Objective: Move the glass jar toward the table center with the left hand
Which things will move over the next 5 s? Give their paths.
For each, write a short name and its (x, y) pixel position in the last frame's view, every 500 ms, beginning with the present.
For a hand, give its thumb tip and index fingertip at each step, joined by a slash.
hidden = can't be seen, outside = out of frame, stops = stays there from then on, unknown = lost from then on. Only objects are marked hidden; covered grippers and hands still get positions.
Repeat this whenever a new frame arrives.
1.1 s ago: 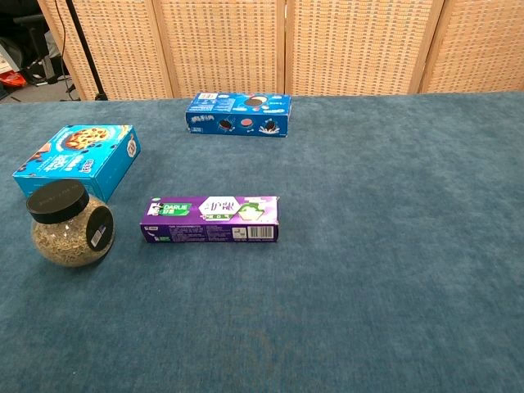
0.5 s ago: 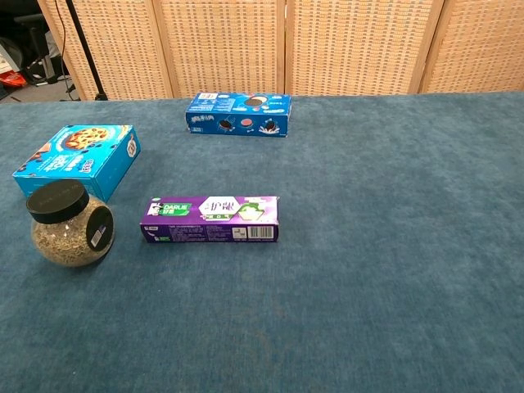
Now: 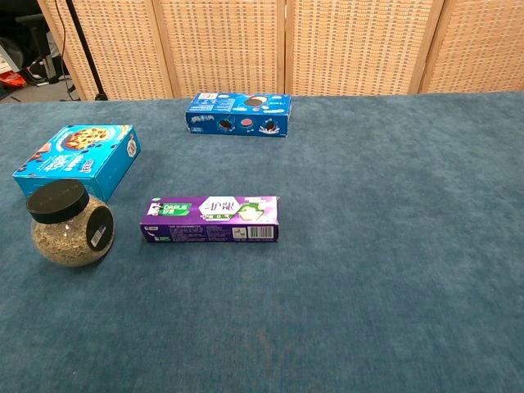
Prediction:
glass jar with black lid: (71, 224) (71, 224) (77, 219) (82, 213) (86, 208) (94, 201) (105, 194) (116, 188) (126, 181) (137, 174) (158, 167)
left robot hand: outside (21, 243)/(67, 137) (46, 247)/(92, 146) (56, 241)/(99, 143) (61, 235)/(102, 138) (66, 223)/(103, 128) (76, 216)/(111, 124) (88, 207)/(121, 118) (95, 195)/(127, 108) (104, 182)/(136, 100) (126, 173)/(157, 95)

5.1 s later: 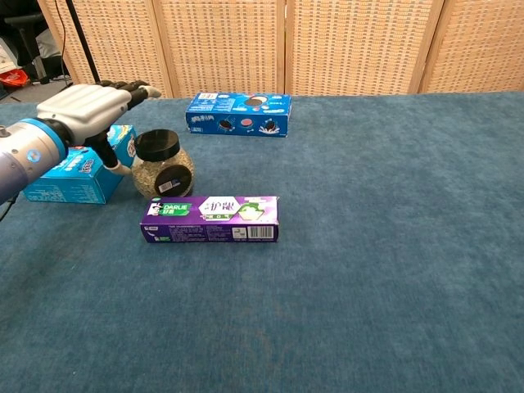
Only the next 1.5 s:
glass jar with black lid: (162, 166) (190, 163) (211, 161) (211, 161)
left robot hand: (130, 171)/(161, 94) (160, 165)/(190, 95) (180, 156)/(205, 79) (79, 123)/(96, 33)

